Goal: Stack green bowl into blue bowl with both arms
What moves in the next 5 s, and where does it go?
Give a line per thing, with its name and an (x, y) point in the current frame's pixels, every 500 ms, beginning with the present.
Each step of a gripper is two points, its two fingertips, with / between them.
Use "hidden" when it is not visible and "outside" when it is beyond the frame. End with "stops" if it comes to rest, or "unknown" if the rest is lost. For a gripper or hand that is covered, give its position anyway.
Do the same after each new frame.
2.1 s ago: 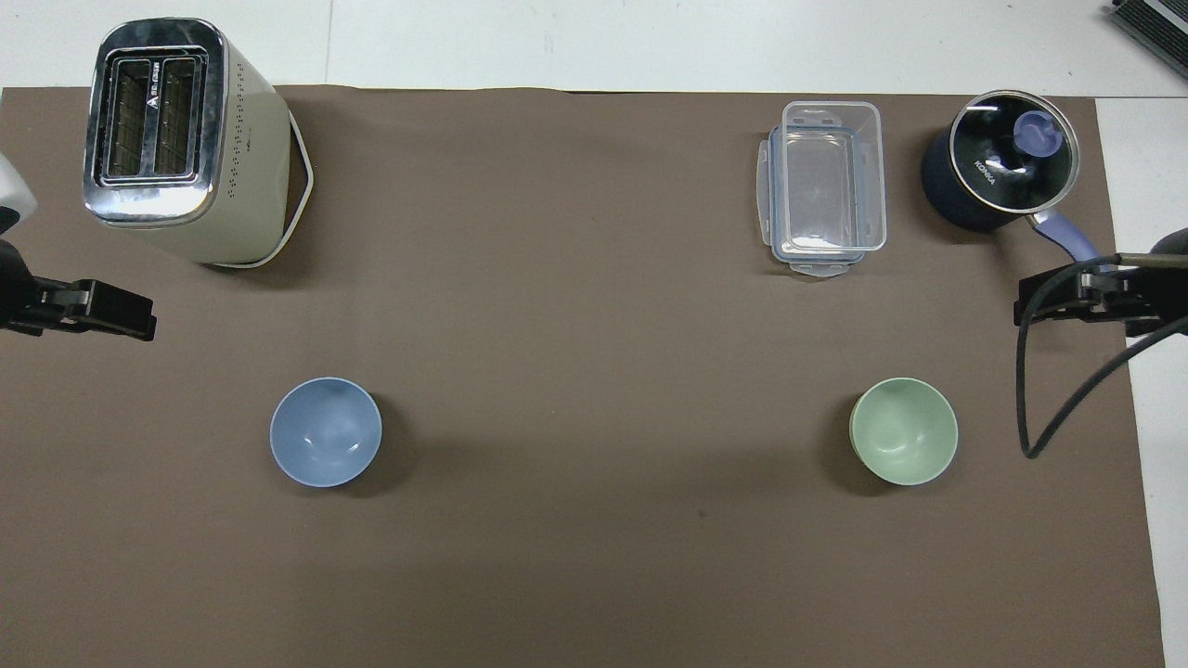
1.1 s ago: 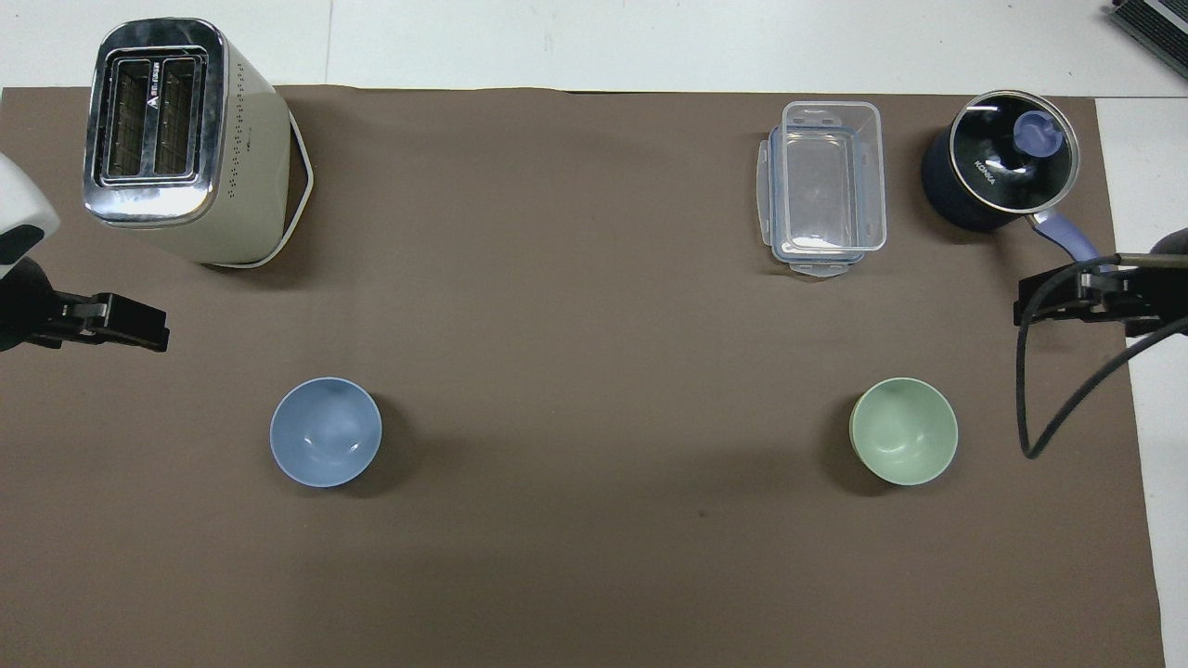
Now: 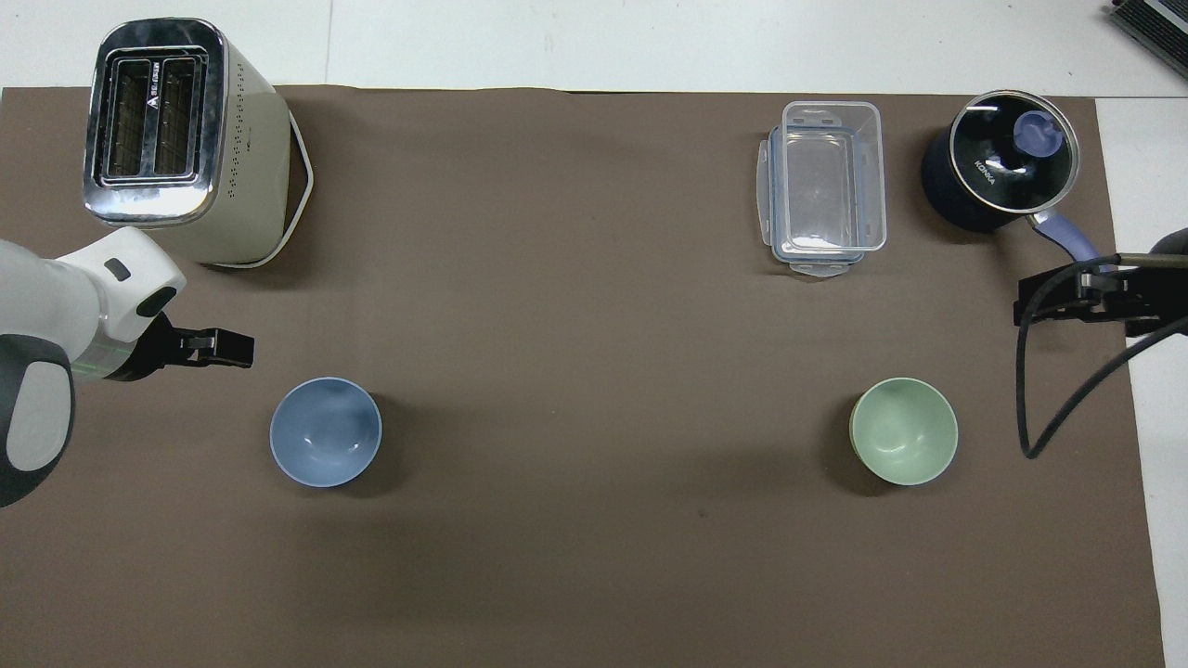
blue bowl: (325, 432) (325, 432) (325, 432) (325, 432) (339, 400) (331, 378) (330, 354) (383, 361) (461, 381) (554, 429) (565, 452)
robot's left gripper: (244, 356)/(163, 358) (290, 374)/(216, 382) (318, 400)/(249, 408) (321, 408)/(280, 412) (299, 398)/(293, 398) (281, 372)/(277, 372) (282, 355)/(277, 356) (365, 366)/(361, 366) (464, 387)/(459, 388) (516, 429)/(511, 429) (530, 428)/(487, 431)

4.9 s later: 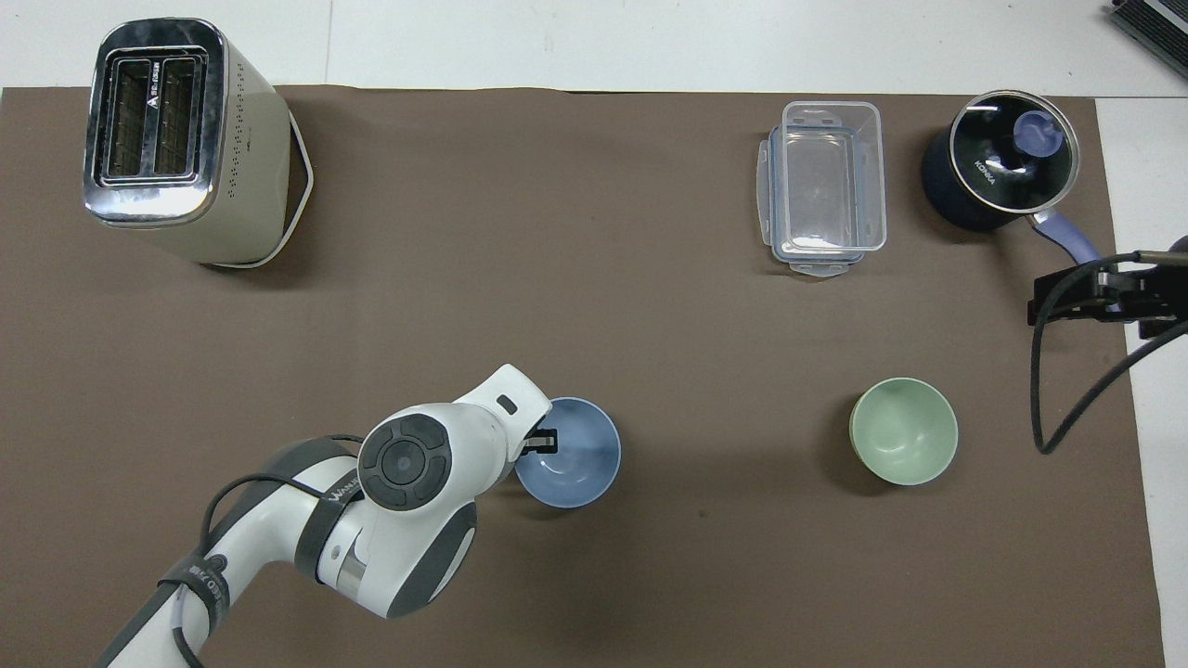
green bowl: (904, 430) (904, 430) (904, 430) (904, 430) (904, 430) (904, 430) (904, 430) (904, 430) (889, 429) (804, 421) (684, 438)
robot's left gripper: (534, 435)/(500, 436) (476, 375)/(408, 387) (366, 334)/(294, 345) (251, 315)/(173, 320) (177, 298)/(86, 301) (143, 299)/(43, 301) (150, 305)/(51, 306) (152, 333)/(53, 335) stops
robot's right gripper: (1144, 325)/(1038, 313) (1137, 325)/(1032, 313) (1107, 344)/(1008, 335) (1070, 377)/(983, 370) (1042, 405)/(965, 400) (1005, 419)/(935, 415) (982, 428)/(918, 425) (953, 429)/(938, 429) (938, 430)/(934, 430) (861, 418)/(857, 418) (730, 439)/(726, 438)

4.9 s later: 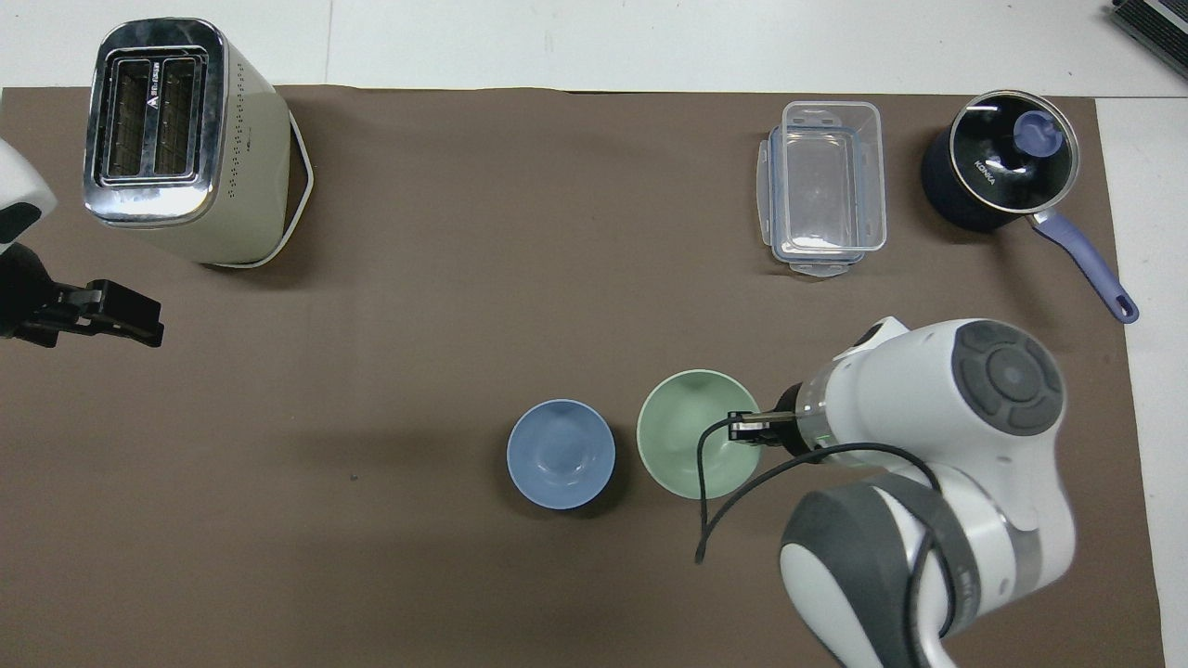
green bowl: (700, 434) (621, 451) (573, 457) (560, 454) stops
robot's right gripper: (759, 434)/(755, 434) (645, 457)/(641, 457) (624, 459)/(620, 459) (617, 451)/(613, 452) (627, 451)/(602, 451) (647, 435)/(594, 435) (800, 386)/(724, 372) (1009, 341)/(920, 316) (1139, 322)/(1030, 299) (1137, 305)/(1028, 284) (1133, 308)/(1024, 287)

